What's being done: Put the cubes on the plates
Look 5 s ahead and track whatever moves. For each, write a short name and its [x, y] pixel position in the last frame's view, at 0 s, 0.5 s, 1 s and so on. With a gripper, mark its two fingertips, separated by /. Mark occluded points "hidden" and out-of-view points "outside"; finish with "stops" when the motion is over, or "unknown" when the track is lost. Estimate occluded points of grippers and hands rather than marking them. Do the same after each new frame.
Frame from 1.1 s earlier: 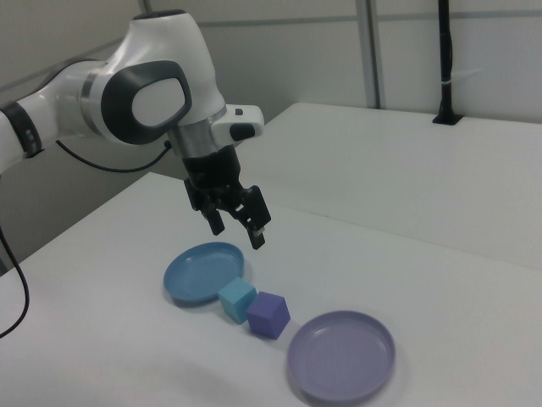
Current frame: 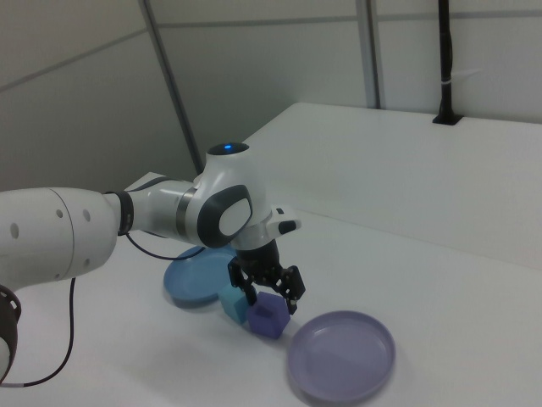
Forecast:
purple cube: [268, 315] [268, 315] [267, 314] [267, 314] [268, 315] [283, 311] [298, 310] [313, 323] [328, 336] [336, 343] [336, 343]
gripper: [292, 312]/[256, 304] [289, 316]/[252, 309] [287, 314]/[251, 307] [284, 311]/[248, 304] [276, 315]/[241, 307] [272, 320]/[249, 315] [313, 319]/[291, 311] [340, 344]/[314, 333] [309, 312]/[275, 297] [237, 295]/[213, 279] [245, 302]/[223, 284]

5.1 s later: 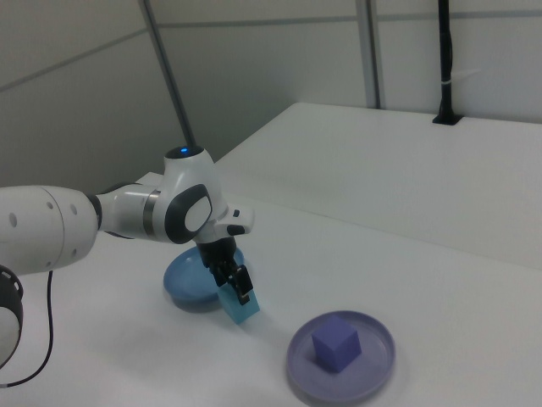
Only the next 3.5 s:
light blue cube: [239, 300] [230, 288] [222, 276] [213, 264] [215, 263] stops
gripper: [245, 303]/[223, 286] [243, 296]/[229, 285] [209, 257]/[196, 248] [218, 265]/[205, 255] [213, 238]/[194, 223] [218, 214]/[192, 202] [260, 237]/[225, 226] [267, 244]/[232, 227]

